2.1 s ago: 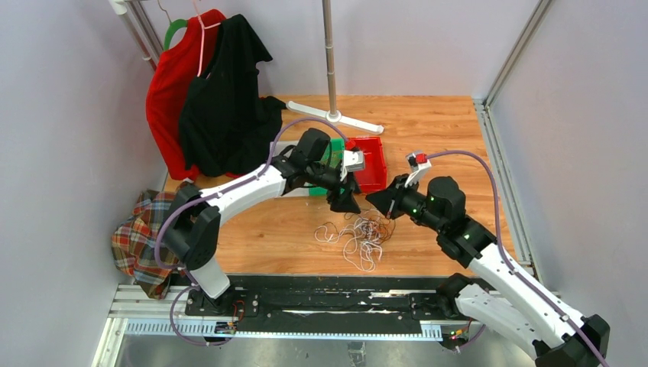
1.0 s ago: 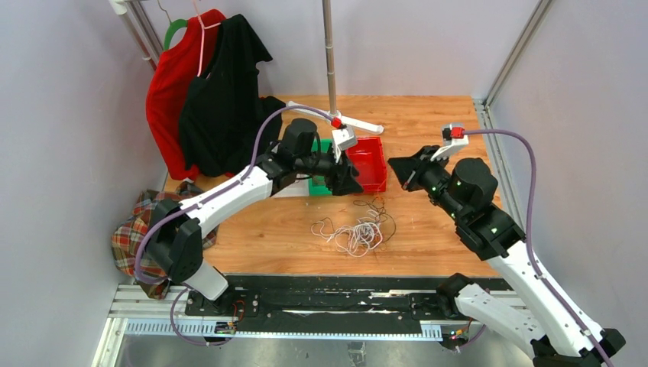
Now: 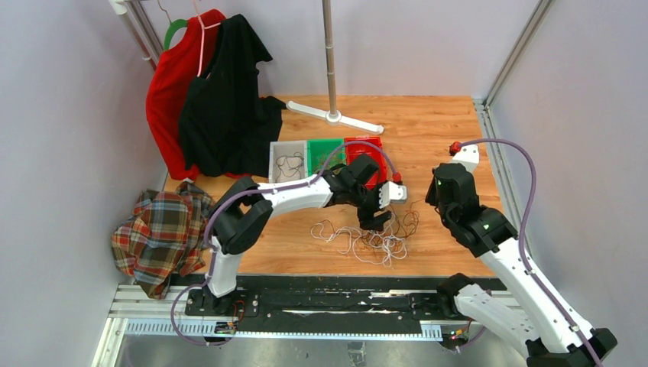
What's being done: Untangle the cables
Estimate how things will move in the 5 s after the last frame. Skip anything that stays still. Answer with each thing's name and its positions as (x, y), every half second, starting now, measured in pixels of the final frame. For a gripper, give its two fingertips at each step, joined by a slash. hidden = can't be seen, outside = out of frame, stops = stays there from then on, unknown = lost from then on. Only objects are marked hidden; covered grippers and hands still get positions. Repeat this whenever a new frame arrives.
short white cable: (369, 237) (361, 234) (340, 219) (335, 220) (332, 222) (330, 219) (331, 208) (324, 207) (315, 209) (318, 206) (328, 194)
thin black cable: (397, 224) (393, 225) (348, 218) (341, 218) (338, 219) (335, 215) (334, 208) (328, 206) (319, 206) (319, 203) (336, 198)
long white cable: (367, 241) (360, 240) (339, 230) (331, 233) (329, 237) (326, 235) (328, 229) (315, 231) (298, 235) (299, 234) (353, 207)
thin orange cable: (401, 222) (404, 219) (351, 218) (343, 220) (339, 221) (333, 217) (345, 213) (337, 217) (322, 222) (323, 216) (373, 210)
thin black cable: (403, 223) (399, 223) (351, 220) (344, 220) (340, 221) (337, 219) (339, 214) (331, 213) (321, 213) (322, 210) (368, 206)
robot's left gripper: (383, 211)/(383, 230) (360, 222)/(360, 222) (342, 204)/(342, 205) (340, 200)/(340, 200) (341, 201)/(341, 201) (339, 196)/(339, 197) (322, 185)/(322, 186) (326, 184)/(326, 185) (327, 184)/(327, 185) (327, 184)/(327, 185) (308, 180)/(308, 180)
robot's right gripper: (435, 183)/(436, 183) (450, 183)/(451, 183) (398, 178)/(416, 177) (353, 215)/(366, 209) (333, 218)/(345, 209) (339, 212)/(339, 212) (390, 189)/(390, 189) (347, 199)/(356, 194) (317, 211)/(325, 204) (319, 198)/(319, 197) (411, 172)/(411, 172)

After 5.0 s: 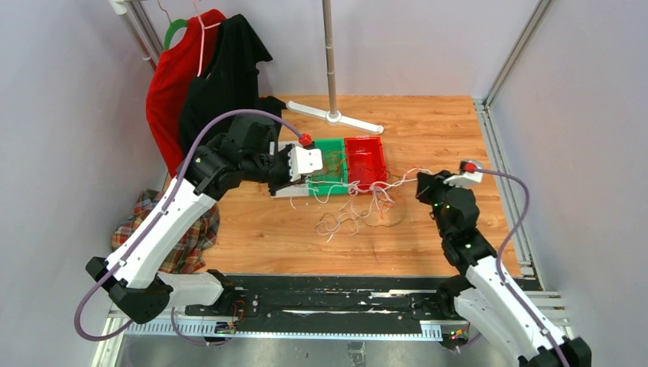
short white cable: (329, 193) (268, 200) (265, 212) (277, 208) (279, 208) (279, 208) (302, 214) (302, 220) (300, 224) (299, 215) (293, 210)
thin black cable: (338, 198) (304, 180) (301, 192) (308, 217) (313, 215) (311, 215) (320, 207) (312, 208) (307, 211) (311, 205) (348, 180)
long white cable: (358, 204) (403, 216) (408, 217) (399, 221) (391, 226) stops
thin orange cable: (379, 210) (435, 200) (411, 207) (383, 215) stops
thin black cable: (373, 206) (422, 221) (427, 220) (420, 218) stops
robot's left gripper: (305, 179)/(305, 180) (270, 176)/(270, 177) (273, 201)/(273, 202) (280, 188)/(280, 189) (282, 189)/(282, 190) (282, 188)/(282, 189) (276, 202)/(277, 210) (276, 203)/(279, 232) (291, 206)/(292, 228) (289, 220)/(289, 220) (269, 219)/(269, 219)
robot's right gripper: (420, 173)/(421, 173) (462, 172)/(463, 172) (434, 166)/(434, 167) (385, 195)/(403, 193) (330, 199)/(343, 186) (297, 204)/(301, 199) (317, 191)/(317, 190) (312, 191)/(312, 190) (302, 198)/(303, 197) (311, 189)/(311, 188) (371, 154)/(372, 153)

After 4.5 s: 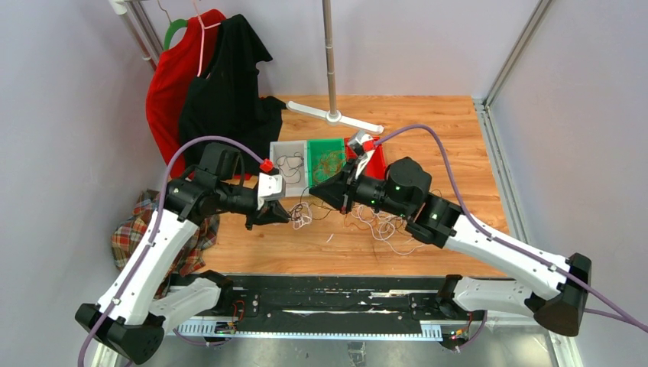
short white cable: (300, 215) (293, 210) (307, 203) (321, 201) (320, 201) (291, 249) (294, 190) (260, 195) (249, 231) (253, 194) (256, 232)
thin black cable: (310, 206) (346, 181) (390, 153) (427, 136) (466, 125) (562, 111) (452, 106) (328, 122) (294, 143) (289, 159) (290, 165)
robot's left gripper: (289, 220)/(289, 220) (270, 219)/(270, 219) (250, 227)/(250, 227) (225, 246)/(225, 246) (214, 243)/(214, 243) (208, 251)/(208, 251) (239, 193)/(239, 193) (242, 182)/(242, 182) (218, 177)/(218, 177) stops
robot's right gripper: (310, 190)/(310, 189) (367, 156)/(367, 156) (424, 122)/(425, 122) (474, 96)/(475, 96) (513, 79)/(514, 79) (621, 67)/(622, 67) (476, 57)/(477, 57) (327, 91)/(328, 91) (282, 113)/(282, 113) (269, 132)/(270, 132) (283, 138)/(284, 137)

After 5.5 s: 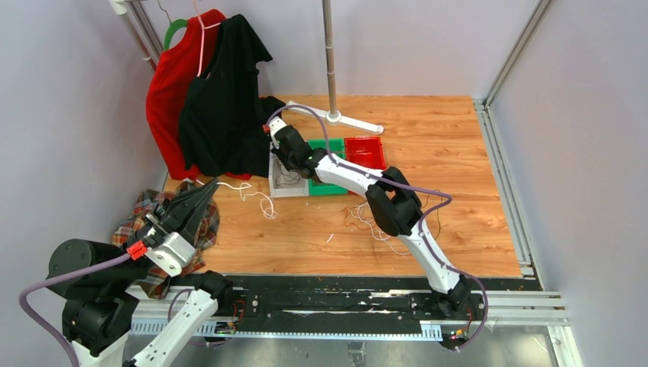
short white cable: (255, 199) (258, 234) (258, 209) (280, 220) (326, 168) (356, 154) (364, 145) (362, 154) (360, 165) (362, 172) (363, 172)
robot's left gripper: (220, 178)/(220, 178) (223, 180)/(223, 180) (223, 183)/(223, 183) (256, 164)/(256, 164) (321, 127)/(321, 127) (344, 94)/(344, 94) (362, 97)/(362, 97) (364, 107)/(364, 107) (366, 131)/(366, 131) (371, 160)/(371, 160) (373, 163)/(373, 163)
robot's right gripper: (287, 157)/(287, 157) (283, 160)/(290, 154) (283, 149)/(295, 138) (323, 132)/(344, 121) (379, 137)/(402, 133) (387, 138)/(408, 137) (395, 140)/(414, 140) (403, 144)/(421, 145) (422, 147)/(439, 149) (438, 148)/(454, 152) (441, 149)/(456, 153)

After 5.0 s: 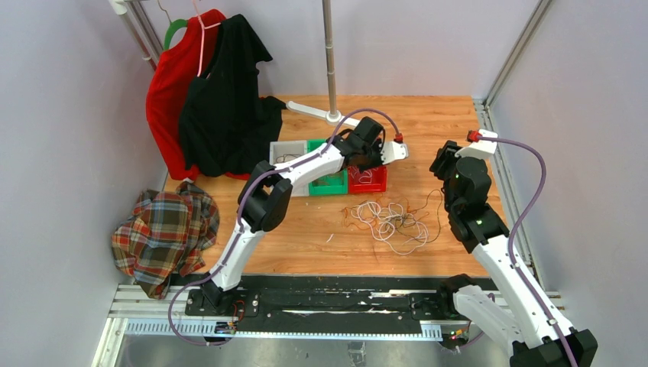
long white cable: (391, 225) (391, 225) (391, 225) (391, 225) (391, 224) (384, 215) (373, 218) (354, 223) (337, 219) (327, 218) (325, 217)
thin orange cable: (383, 217) (383, 217) (383, 217) (383, 217) (383, 217) (380, 212) (368, 212) (348, 215) (327, 221) (318, 223) (320, 227)
thin black cable: (423, 216) (423, 216) (423, 216) (422, 217) (414, 213) (400, 198) (380, 200) (357, 200) (333, 186) (320, 180) (314, 180)
robot's left gripper: (373, 163)/(373, 163) (369, 153)/(373, 172) (349, 114)/(361, 143) (324, 154)/(335, 182) (316, 156)/(328, 185) (318, 163)/(330, 192) (337, 177)/(344, 202) (351, 176)/(356, 187) (340, 170)/(340, 170) (327, 167)/(327, 167) (325, 160)/(325, 160)
robot's right gripper: (441, 149)/(456, 153) (441, 153)/(461, 159) (436, 164)/(459, 173) (430, 187)/(445, 194) (435, 187)/(436, 188) (403, 149)/(403, 149) (360, 164)/(361, 164) (341, 155)/(341, 155) (351, 156)/(356, 156) (335, 192)/(348, 182) (303, 194)/(306, 191)

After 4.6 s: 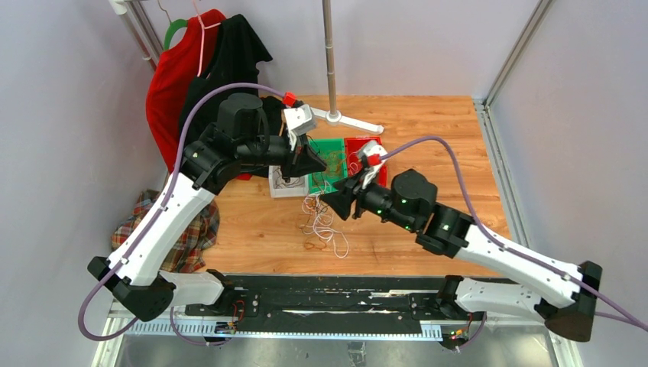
long white cable: (324, 218) (326, 216) (309, 213) (298, 215) (304, 218) (309, 220) (308, 222) (325, 220) (327, 224) (311, 220) (307, 220)
thin orange cable: (317, 223) (321, 228) (319, 232) (319, 235) (321, 236) (323, 236) (324, 233) (328, 229) (333, 229) (334, 232) (326, 232)
thin black cable: (317, 180) (313, 180) (303, 175) (298, 173) (301, 177) (304, 181) (304, 179) (308, 166) (299, 158) (292, 161) (290, 161)
robot's left gripper: (326, 167)/(326, 167) (323, 155)/(323, 155) (309, 123)/(309, 123) (313, 131)/(313, 131) (314, 141)/(314, 141) (314, 143)/(314, 143) (313, 139)/(313, 139) (297, 115)/(297, 115) (283, 87)/(283, 87) (294, 98)/(294, 98) (292, 99)/(292, 99)
robot's right gripper: (320, 197)/(330, 186) (304, 197)/(306, 194) (329, 218)/(330, 218) (325, 197)/(340, 184) (307, 182)/(322, 167) (303, 177)/(317, 166) (308, 195)/(320, 187) (334, 209)/(345, 204) (358, 214)/(370, 210) (314, 196)/(330, 185) (278, 198)/(289, 186)

